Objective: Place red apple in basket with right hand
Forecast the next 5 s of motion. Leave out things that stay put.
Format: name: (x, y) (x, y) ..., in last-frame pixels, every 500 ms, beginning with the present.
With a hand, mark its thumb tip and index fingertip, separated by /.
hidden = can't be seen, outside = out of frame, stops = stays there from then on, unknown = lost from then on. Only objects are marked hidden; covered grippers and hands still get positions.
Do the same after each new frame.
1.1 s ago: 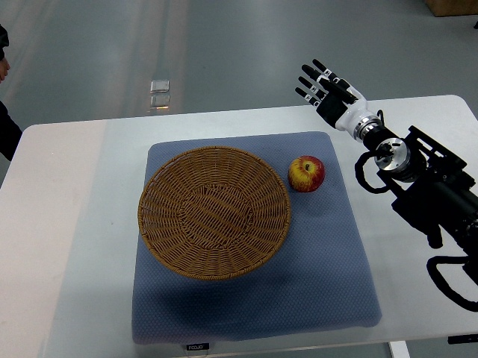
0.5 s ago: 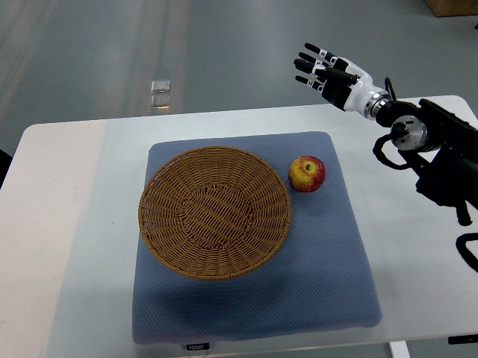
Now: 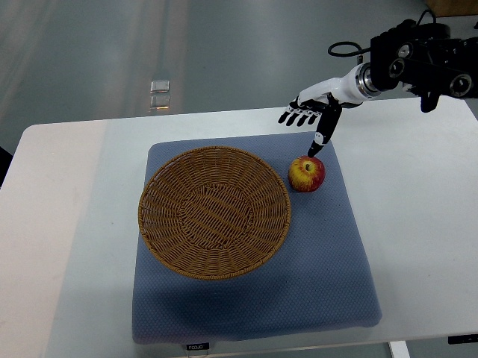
red apple: (306, 174) (306, 174) (306, 173) (289, 174) (250, 180) (210, 186) (217, 188) (218, 196) stops
five-fingered robot hand: (310, 155)/(280, 122) (322, 174)/(290, 143) (319, 185)/(290, 155) (302, 188)/(277, 160) (265, 194)/(235, 166) (228, 199)/(193, 172) (232, 200)/(202, 172) (232, 207)/(200, 176) (218, 172)/(188, 132) (238, 113)/(222, 72) (294, 101)/(282, 69)

